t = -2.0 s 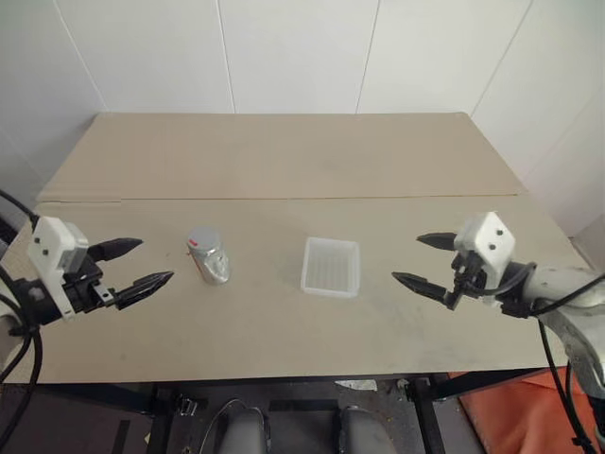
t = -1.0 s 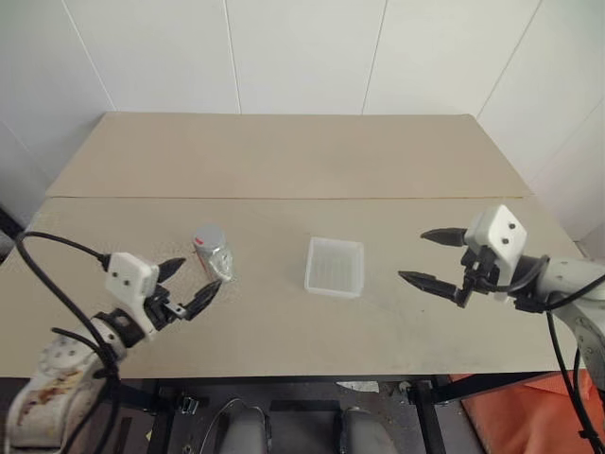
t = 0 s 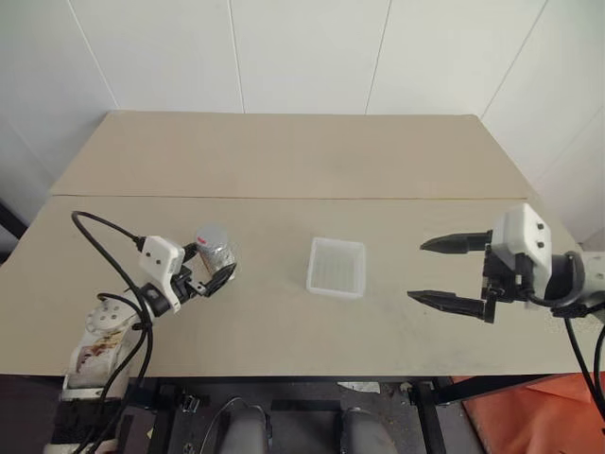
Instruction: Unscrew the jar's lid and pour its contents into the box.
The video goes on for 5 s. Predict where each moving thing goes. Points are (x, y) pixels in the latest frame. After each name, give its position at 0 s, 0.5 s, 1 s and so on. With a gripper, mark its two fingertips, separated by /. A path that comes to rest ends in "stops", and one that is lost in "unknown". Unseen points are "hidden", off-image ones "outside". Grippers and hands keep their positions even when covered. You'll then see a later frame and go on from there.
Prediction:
silver jar: (217, 255) (218, 254) (237, 234) (279, 222) (287, 223) (288, 225) (288, 232) (282, 232) (278, 220) (280, 219) (270, 220)
grey lid with red mark: (212, 237) (214, 236) (230, 208) (273, 192) (284, 194) (286, 195) (285, 202) (280, 203) (276, 193) (278, 191) (268, 192)
left gripper: (202, 243)/(236, 263) (210, 243)/(235, 253) (233, 223)/(254, 238) (283, 208)/(293, 231) (292, 206)/(300, 232) (294, 208)/(302, 235) (293, 216)/(301, 245) (288, 216)/(295, 244) (285, 205)/(292, 229) (286, 204)/(294, 227) (277, 206)/(285, 230)
right gripper: (420, 247)/(406, 293) (423, 250)/(410, 298) (399, 209)/(382, 259) (326, 161)/(302, 205) (295, 167)/(271, 208) (279, 176)/(265, 209) (273, 182)/(275, 224) (275, 178)/(276, 227) (288, 155)/(267, 198) (276, 159)/(252, 197) (321, 157)/(296, 191)

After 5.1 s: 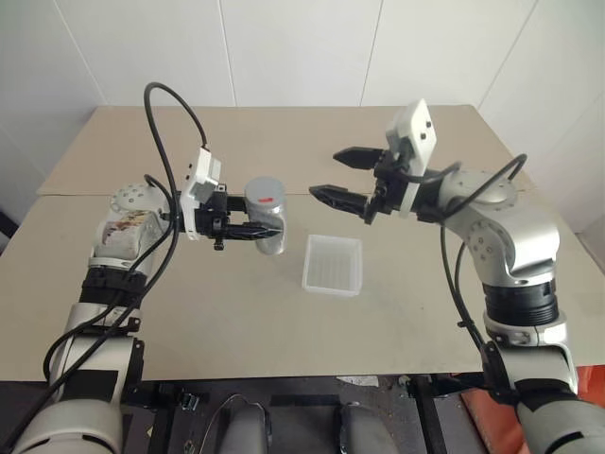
silver jar: (268, 220) (275, 218) (281, 217) (274, 218) (275, 218) (280, 216) (274, 219) stops
grey lid with red mark: (265, 193) (272, 191) (278, 189) (272, 190) (272, 190) (277, 188) (270, 190) stops
left gripper: (274, 206)/(283, 231) (281, 204)/(289, 228) (286, 202)/(295, 225) (280, 204)/(289, 227) (281, 204)/(289, 227) (285, 203)/(294, 226) (279, 205)/(288, 228) stops
right gripper: (333, 156)/(308, 189) (302, 157)/(277, 193) (270, 155)/(244, 194) (304, 163)/(279, 197) (318, 162)/(292, 196) (285, 160)/(261, 200) (299, 163)/(276, 200) (320, 151)/(297, 187) (301, 155)/(282, 194) (276, 168)/(257, 206) (271, 169)/(254, 203)

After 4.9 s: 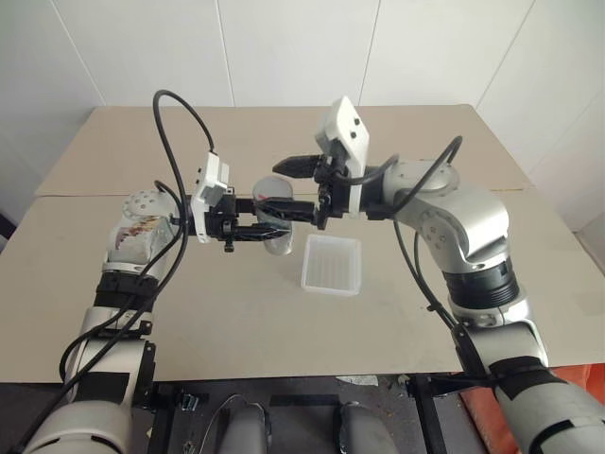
silver jar: (276, 221) (275, 221) (274, 220) (285, 208) (319, 184) (350, 197) (350, 192) (278, 163) (295, 144) (305, 158) (315, 171)
grey lid with red mark: (272, 192) (271, 190) (389, 192) (420, 271) (431, 275) (432, 275) (431, 274) (426, 273) (434, 275) (432, 274) (429, 274)
left gripper: (282, 208)/(291, 230) (282, 208)/(290, 230) (280, 208)/(288, 230) (290, 197)/(299, 218) (319, 186)/(332, 171) (357, 201)/(367, 199) (357, 195)/(367, 191) (267, 156)/(291, 166) (286, 144)/(296, 124) (297, 158)/(307, 140) (308, 172)/(319, 155)
right gripper: (272, 168)/(254, 204) (268, 171)/(253, 200) (392, 178)/(370, 193) (425, 255)/(395, 271) (409, 232)/(389, 258) (403, 227)/(383, 252) (403, 224)/(382, 249) (400, 222)/(378, 245) (402, 218)/(379, 239) (407, 214)/(383, 235) (412, 210)/(387, 230)

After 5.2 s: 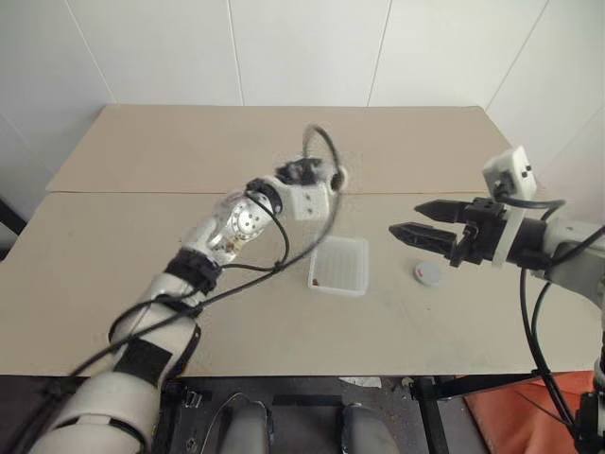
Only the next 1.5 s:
silver jar: (320, 177) (294, 190) (281, 213) (272, 227)
left gripper: (313, 178)/(323, 162) (279, 186)/(303, 204) (261, 213)/(289, 232) (241, 238)/(271, 258)

